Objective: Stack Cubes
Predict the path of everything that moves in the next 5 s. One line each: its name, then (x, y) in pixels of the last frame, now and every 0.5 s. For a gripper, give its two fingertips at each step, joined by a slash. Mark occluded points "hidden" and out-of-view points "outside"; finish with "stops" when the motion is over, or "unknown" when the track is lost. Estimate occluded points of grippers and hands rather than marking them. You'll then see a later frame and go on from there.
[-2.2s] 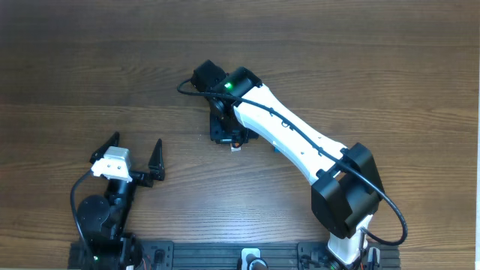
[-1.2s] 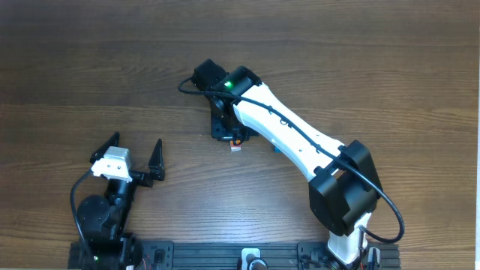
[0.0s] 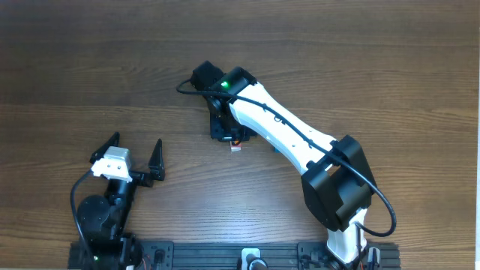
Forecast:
robot's right gripper: (231, 137)/(238, 137) (230, 139)/(241, 138) (220, 138)/(248, 136) (221, 122)/(258, 121) (268, 121)/(306, 120) (266, 147)/(299, 146) (264, 146)/(295, 147) (262, 147)/(292, 146) (263, 147)/(293, 146) (268, 147)/(287, 147) (270, 147)/(284, 146)

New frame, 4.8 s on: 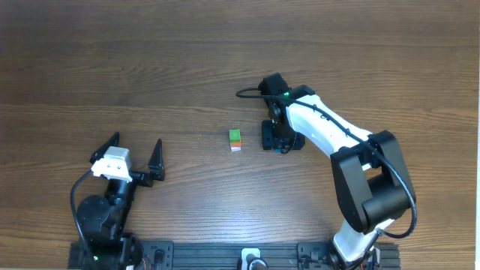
blue cube: (280, 146) (280, 146) (279, 147) (280, 149) hidden hidden (235, 129) stops
robot's right gripper: (269, 147)/(285, 146) (271, 147)/(283, 147) (273, 147)/(282, 147) (277, 150)/(282, 150) (271, 118)/(274, 118) (239, 121)/(243, 120) (232, 129)/(236, 129) stops

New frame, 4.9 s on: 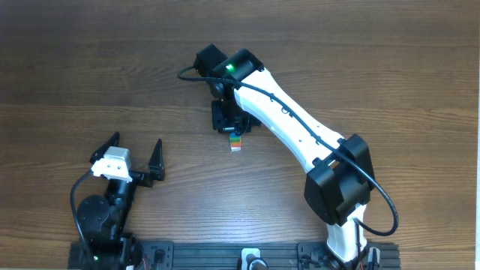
robot's right gripper: (233, 131)/(237, 131) (234, 134)/(238, 133) (227, 136)/(244, 135) (216, 134)/(252, 131) (253, 98)/(290, 99) (319, 71)/(360, 73) (330, 79)/(375, 80) (336, 126)/(380, 128) (336, 146)/(380, 147) (315, 146)/(356, 138) (318, 138)/(359, 132)

